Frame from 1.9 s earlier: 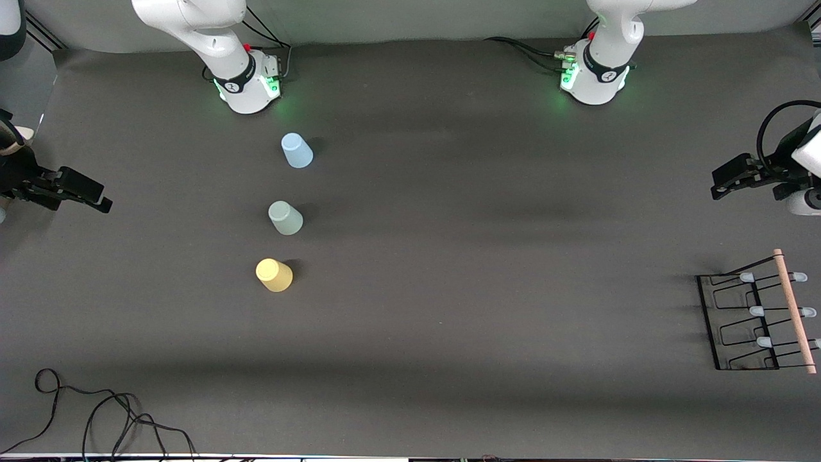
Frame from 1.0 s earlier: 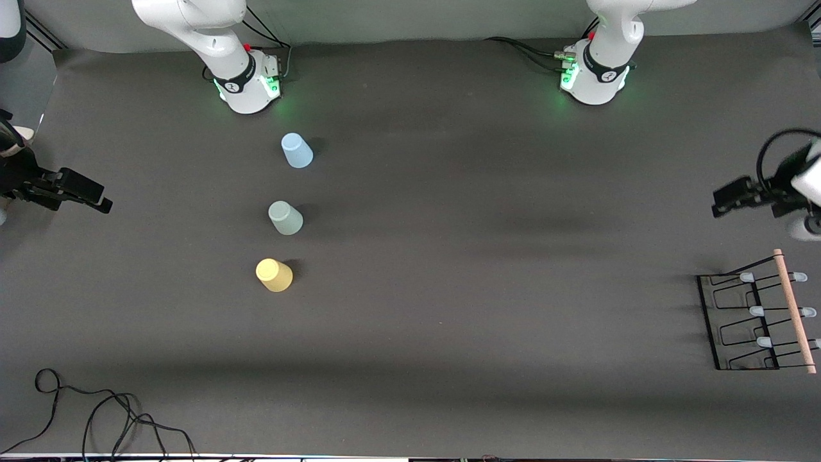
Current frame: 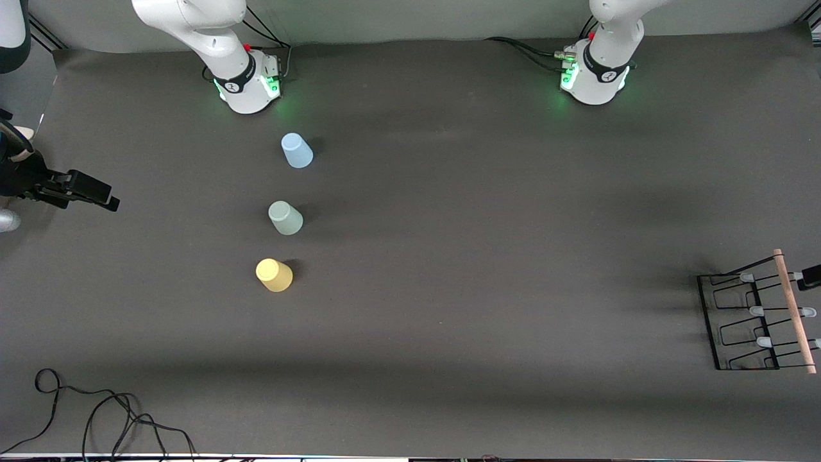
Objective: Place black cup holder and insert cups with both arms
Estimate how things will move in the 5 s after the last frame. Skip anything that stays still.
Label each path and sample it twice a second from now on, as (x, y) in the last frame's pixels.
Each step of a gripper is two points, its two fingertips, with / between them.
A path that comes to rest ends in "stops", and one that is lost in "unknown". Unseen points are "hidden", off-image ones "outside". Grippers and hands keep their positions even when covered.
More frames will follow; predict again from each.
black wire cup holder with wooden handle: (759, 316) (761, 315) (762, 314) (763, 313) (676, 310) (581, 302) (497, 281) (438, 251) (424, 243) (419, 241) (417, 240)
robot's left gripper: (803, 285)/outside (781, 301)/outside (777, 304)/(798, 306) (784, 303)/(792, 304) (708, 305)/(716, 304) (596, 290)/(603, 290) (497, 269)/(505, 268) (431, 230)/(438, 230) (411, 214)/(418, 214) (410, 221)/(417, 221) (410, 221)/(416, 221)
robot's right gripper: (69, 204)/(115, 206) (70, 204)/(116, 206) (70, 204)/(116, 206) (70, 204)/(116, 206) (71, 202)/(117, 205) (66, 201)/(111, 204) (71, 195)/(116, 199) (124, 196)/(165, 202) (184, 192)/(222, 198) (230, 191)/(262, 195) (249, 203)/(280, 207)

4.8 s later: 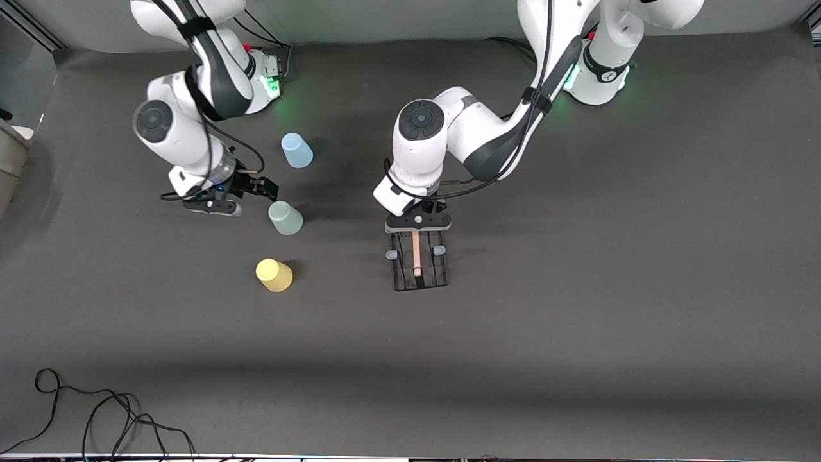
pale green cup: (285, 217) (285, 217) (285, 217) (290, 216) (302, 212) (315, 209) (334, 208) (367, 212) (388, 214) (394, 210) (395, 208)
robot's left gripper: (410, 221)/(416, 221) (404, 222)/(423, 221) (400, 221)/(441, 219) (484, 226)/(532, 223) (594, 242)/(646, 244) (679, 232)/(734, 241) (684, 236)/(738, 244) (703, 224)/(761, 231) (719, 217)/(778, 224) stops
robot's right gripper: (242, 195)/(273, 198) (258, 211)/(287, 215) (262, 214)/(291, 218) (264, 213)/(292, 218) (269, 219)/(291, 222) (293, 206)/(316, 211) (328, 195)/(352, 204) (366, 202)/(390, 213) (378, 205)/(401, 215) (378, 204)/(408, 218) (368, 209)/(398, 225)

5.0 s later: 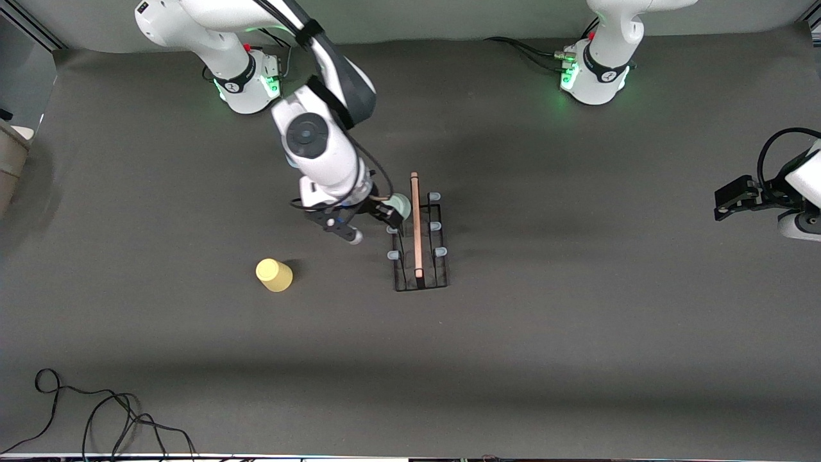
yellow cup: (273, 275) (273, 275) (273, 275) (273, 275) (273, 275) (277, 272) (285, 267) (296, 261) (345, 257) (387, 253) (392, 257)
robot's right gripper: (363, 209)/(394, 225) (288, 229)/(324, 240) (249, 251)/(285, 257) (249, 268)/(283, 272) (249, 275)/(282, 279) (254, 275)/(281, 278) (262, 273)/(285, 276) (281, 261)/(304, 268) (339, 251)/(363, 261) (373, 248)/(396, 259) (376, 250)/(399, 261)

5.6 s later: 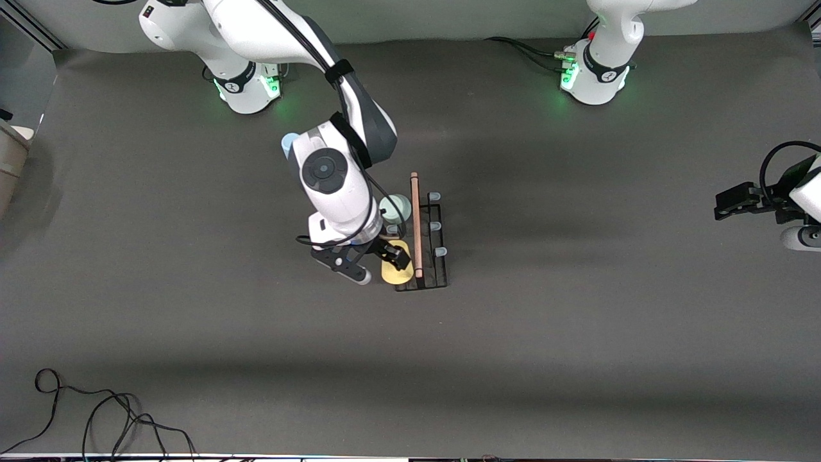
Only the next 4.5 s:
robot's right gripper: (365, 250)/(397, 267) (287, 229)/(325, 244) (173, 202)/(215, 208) (97, 179)/(143, 184) (105, 178)/(151, 181) (104, 180)/(149, 183) (105, 182)/(149, 184) (105, 176)/(151, 176) (108, 171)/(154, 171) (102, 178)/(148, 178)

